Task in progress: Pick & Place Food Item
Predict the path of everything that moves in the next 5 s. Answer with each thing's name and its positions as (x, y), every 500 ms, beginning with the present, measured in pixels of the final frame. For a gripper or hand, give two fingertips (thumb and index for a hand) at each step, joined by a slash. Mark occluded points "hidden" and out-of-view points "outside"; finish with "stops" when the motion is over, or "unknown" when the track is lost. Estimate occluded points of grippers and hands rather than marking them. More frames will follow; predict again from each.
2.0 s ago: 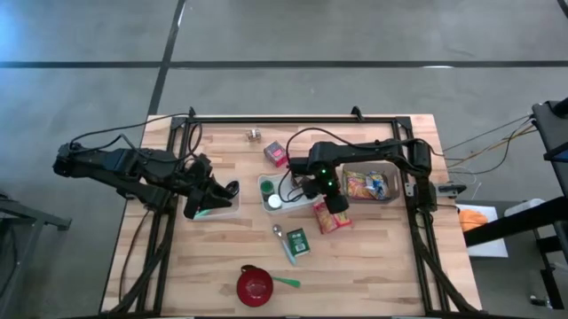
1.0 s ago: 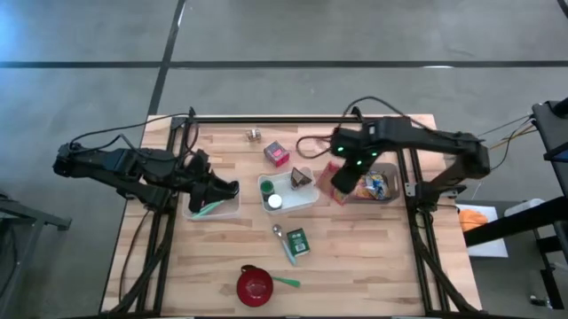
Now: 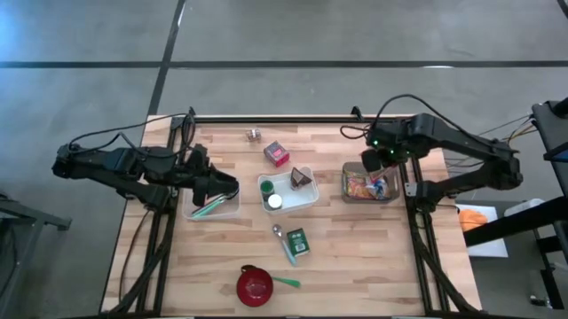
red snack packet: (379, 163) (388, 157) (389, 163) (390, 175) (390, 180) (390, 183) (390, 185) (388, 186) (385, 184) stops
robot's right gripper: (384, 161)/(386, 161) (392, 151)/(394, 151) (395, 165)/(396, 165) (398, 183)/(399, 182) (398, 190)/(399, 190) (396, 192)/(397, 192) (395, 192)/(396, 192) (385, 189)/(386, 189) (381, 192)/(385, 191) (374, 189)/(385, 186) (378, 190)/(393, 186)

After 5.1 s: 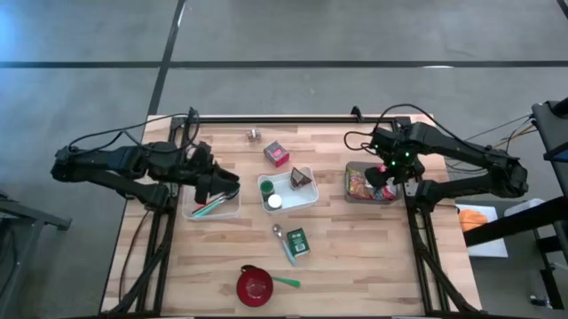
human hand: outside outside outside outside outside outside outside outside (227, 311)/(247, 310) (222, 314)/(246, 314) (245, 316)/(259, 315)
robot's left gripper: (240, 178)/(241, 186) (252, 157)/(254, 168) (270, 150)/(271, 163) (272, 144)/(271, 166) (277, 138)/(279, 161) (276, 128)/(275, 150) (275, 135)/(270, 153) (280, 135)/(274, 153) (279, 144)/(270, 159) (282, 145)/(273, 160) (287, 153)/(278, 168)
robot's right gripper: (378, 189)/(393, 185) (375, 188)/(391, 182) (377, 185)/(392, 178) (376, 185)/(391, 178) (375, 185)/(391, 178) (374, 184)/(389, 177) stops

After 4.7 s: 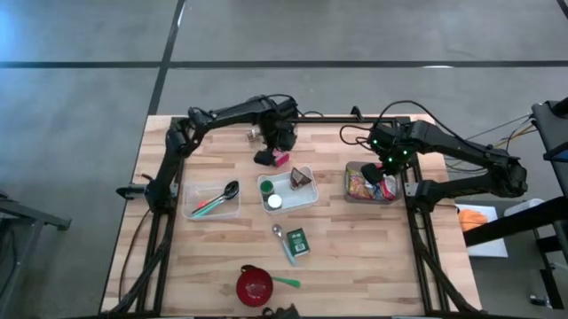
human hand: outside (245, 316)/(259, 315) (243, 315)/(261, 311) (245, 315)/(264, 307) (245, 314)/(267, 303) (241, 312)/(268, 302) (238, 310)/(270, 301) (238, 308)/(273, 304) (234, 309)/(266, 308) outside outside
robot's left gripper: (283, 151)/(274, 166) (290, 152)/(281, 168) (293, 151)/(282, 167) (287, 148)/(282, 165) (288, 147)/(280, 164) (287, 149)/(277, 165) (285, 151)/(273, 166) (287, 148)/(275, 163) (281, 152)/(272, 165) (276, 148)/(274, 161) (284, 144)/(289, 153)

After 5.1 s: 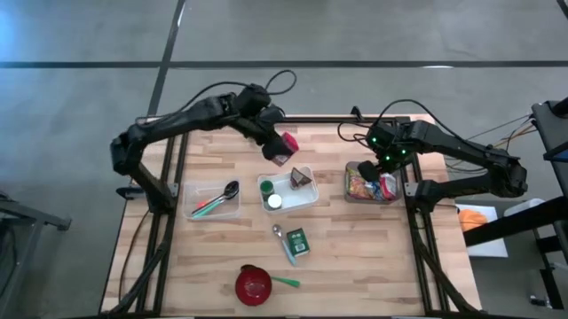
pink box: (283, 149) (283, 163) (281, 173) (282, 173) (282, 173) (279, 174) (277, 176) (276, 177) (275, 180) (277, 183) (278, 185)
robot's left gripper: (285, 144)/(290, 153) (285, 157)/(290, 165) (289, 168)/(289, 175) (289, 170)/(288, 174) (291, 169)/(289, 172) (287, 174)/(284, 176) stops
robot's right gripper: (365, 179)/(380, 173) (358, 174)/(373, 169) (325, 167)/(321, 156) (330, 159)/(319, 141) (314, 168)/(305, 149) (302, 172)/(293, 153) (291, 184)/(278, 161) (285, 185)/(275, 168) (285, 189)/(276, 175) (286, 190)/(279, 176) (286, 193)/(280, 179)

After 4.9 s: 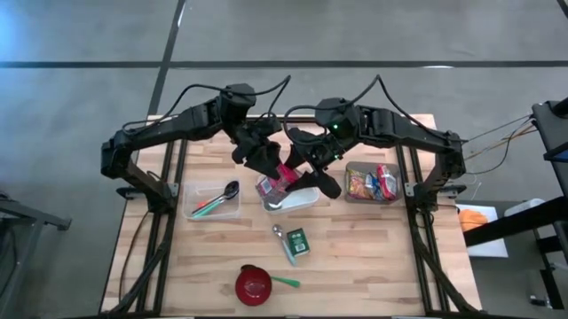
pink box: (278, 184) (279, 187) (280, 189) (280, 190) (280, 194) (280, 194) (281, 198) (282, 200) (286, 203) (295, 200) (302, 191)
robot's left gripper: (288, 174)/(281, 176) (289, 175)/(282, 178) (292, 174)/(285, 178) (293, 175)/(284, 180) (294, 178)/(283, 185) (294, 179)/(284, 184) (299, 179)/(287, 188) (297, 184)/(281, 193) (293, 170)/(281, 172) (278, 160)/(261, 160) (258, 149)/(235, 156)
robot's right gripper: (287, 192)/(280, 179) (287, 194)/(281, 180) (288, 196)/(281, 183) (287, 196)/(281, 183) (288, 200)/(282, 187) (288, 200)/(283, 187) (289, 203)/(283, 190) (290, 205)/(284, 192) (297, 209)/(291, 195) (303, 209)/(300, 196) (304, 198)/(304, 185)

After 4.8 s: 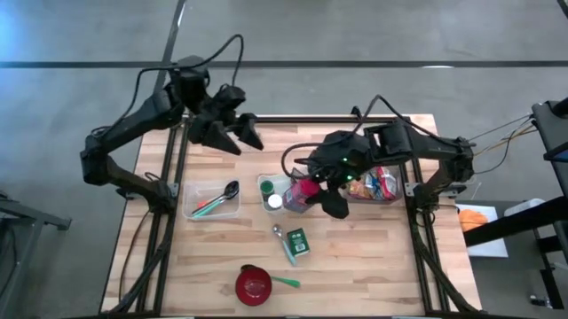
pink box: (301, 195) (304, 185) (306, 177) (303, 181) (298, 185) (299, 190) (300, 192) (300, 192) stops
robot's left gripper: (263, 149)/(241, 154) (257, 150)/(235, 156) (255, 141)/(233, 152) (254, 140)/(233, 151) (253, 142)/(233, 152) (253, 143)/(233, 152) (253, 143)/(233, 152) (253, 143)/(233, 152) (253, 143)/(233, 152) (253, 143)/(233, 153) (251, 149)/(233, 156)
robot's right gripper: (307, 202)/(306, 189) (305, 191)/(307, 179) (310, 183)/(310, 171) (305, 188)/(303, 176) (303, 191)/(300, 180) (305, 196)/(302, 185) (304, 200)/(302, 189) (305, 201)/(303, 190) (308, 203)/(305, 186) (306, 202)/(303, 184) (303, 203)/(311, 186)

